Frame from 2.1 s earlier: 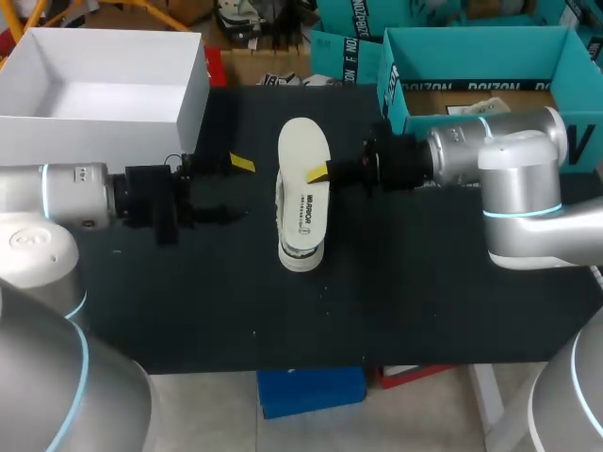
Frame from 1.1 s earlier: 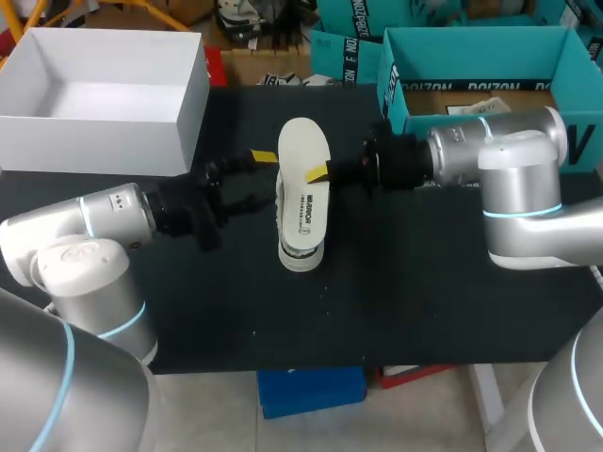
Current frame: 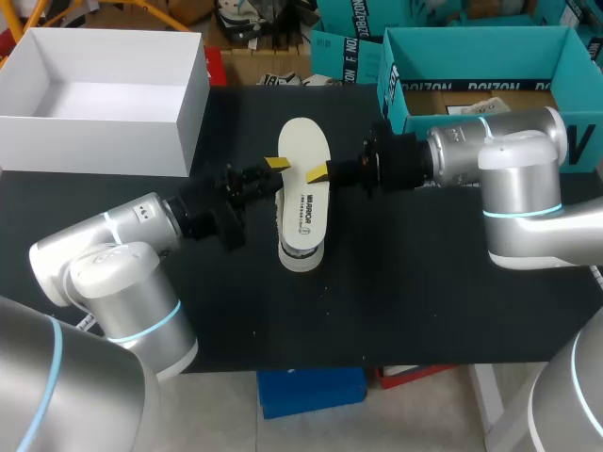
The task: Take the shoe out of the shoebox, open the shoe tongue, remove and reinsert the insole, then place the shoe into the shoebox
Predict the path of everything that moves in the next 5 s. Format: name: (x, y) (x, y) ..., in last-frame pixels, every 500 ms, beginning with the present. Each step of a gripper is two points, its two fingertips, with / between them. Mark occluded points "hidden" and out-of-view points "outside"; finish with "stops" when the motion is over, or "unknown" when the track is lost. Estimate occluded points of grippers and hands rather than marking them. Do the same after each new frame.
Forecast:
white insole with blue underside: (304, 184) (305, 183) (295, 206) (286, 229) (269, 247) (259, 258) (260, 261) (264, 257) (271, 251) (275, 245) (282, 240)
robot's left gripper: (290, 159)/(291, 170) (291, 165)/(292, 166) (289, 178)/(289, 179) (277, 208)/(277, 209) (258, 229)/(257, 230) (253, 237)/(252, 238) (257, 241)/(257, 241) (261, 232)/(260, 233) (271, 227)/(270, 228) (276, 224)/(275, 224) (282, 216)/(281, 217)
robot's right gripper: (306, 180)/(306, 182) (306, 180)/(307, 182) (311, 172)/(319, 192) (338, 174)/(356, 206) (371, 191)/(397, 230) (396, 212)/(425, 255) (400, 223)/(432, 270) (389, 215)/(424, 260) stops

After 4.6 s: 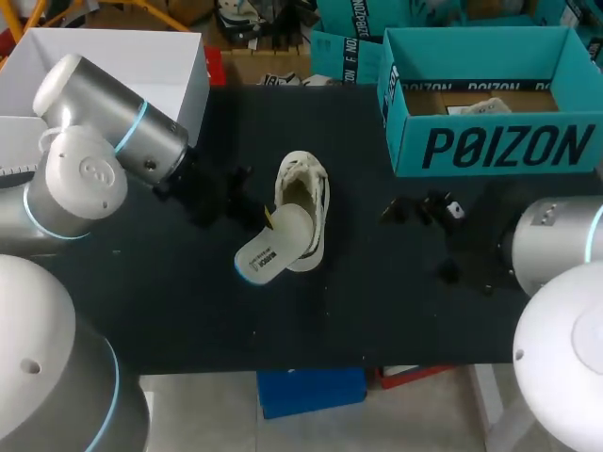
white insole with blue underside: (276, 244) (283, 238) (290, 233) (295, 225) (295, 221) (294, 219) (295, 217) (297, 216) (300, 215) (303, 212) (303, 209)
robot's left gripper: (276, 222)/(275, 223) (285, 214)/(284, 215) (293, 210)/(292, 211) (294, 196)/(294, 197) (293, 199)/(292, 200) (292, 194)/(291, 194) (300, 190)/(294, 196) (308, 184)/(292, 202) (301, 203)/(297, 207) (300, 205)/(299, 206) (301, 202)/(300, 203)

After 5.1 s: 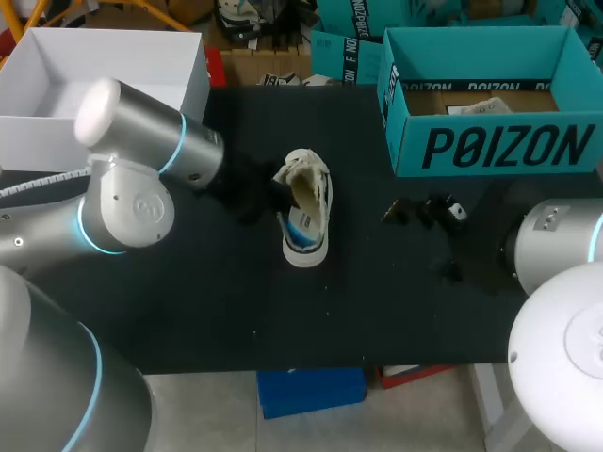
white insole with blue underside: (303, 208) (301, 202) (300, 196) (301, 190) (301, 192) (301, 197) (299, 203) stops
robot's left gripper: (302, 200)/(301, 201) (299, 192)/(298, 193) (298, 188)/(297, 188) (300, 180)/(299, 180) (309, 182)/(301, 189) (319, 158)/(294, 185) (321, 159)/(298, 185) (309, 153)/(287, 176) (302, 181)/(298, 184) (288, 200)/(288, 200) (279, 221)/(279, 221)

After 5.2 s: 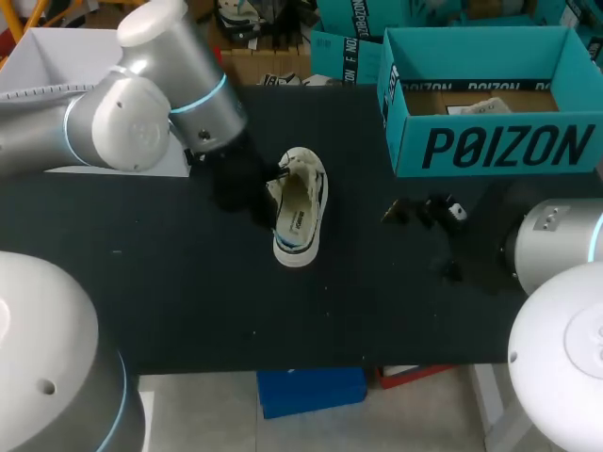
robot's left gripper: (279, 222)/(279, 222) (286, 228)/(286, 228) (292, 231)/(292, 231) (295, 234)/(295, 234) (300, 234)/(300, 234) (307, 213)/(296, 214) (307, 188)/(263, 200) (278, 173)/(235, 196) (258, 163)/(219, 192) (273, 153)/(248, 175) (280, 154)/(279, 154)

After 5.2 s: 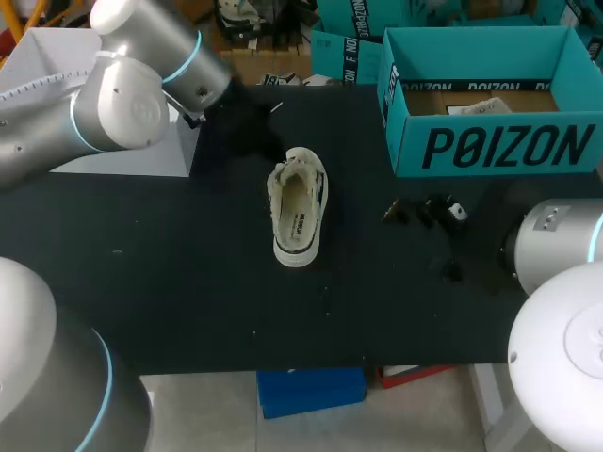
robot's left gripper: (288, 154)/(288, 154) (301, 157)/(301, 157) (283, 168)/(283, 168) (285, 152)/(285, 152) (307, 154)/(307, 154) (299, 162)/(299, 162) (297, 177)/(297, 177) (288, 148)/(288, 148) (294, 149)/(294, 149) (309, 160)/(309, 160) (295, 184)/(295, 184)

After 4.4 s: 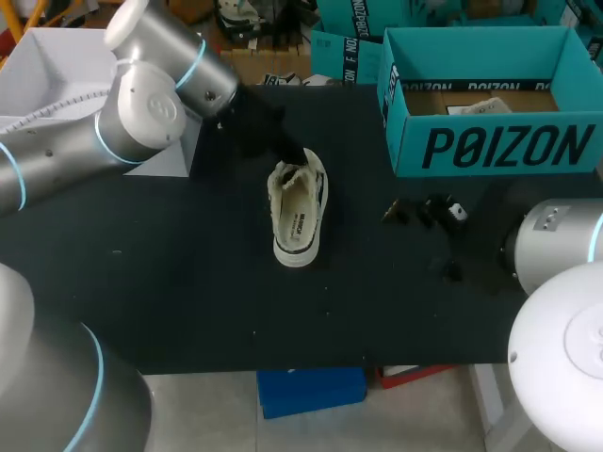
robot's left gripper: (309, 157)/(309, 157) (296, 181)/(296, 181) (299, 163)/(299, 163) (274, 160)/(274, 160) (236, 176)/(228, 184) (225, 164)/(187, 195) (210, 158)/(172, 188) (204, 144)/(172, 178) stops
robot's right gripper: (390, 217)/(426, 259) (390, 217)/(426, 259) (390, 217)/(426, 259) (390, 217)/(426, 259) (390, 217)/(426, 259) (390, 217)/(426, 259) (390, 217)/(426, 259) (390, 217)/(426, 259) (390, 217)/(426, 259) (382, 225)/(428, 255) (363, 204)/(415, 211)

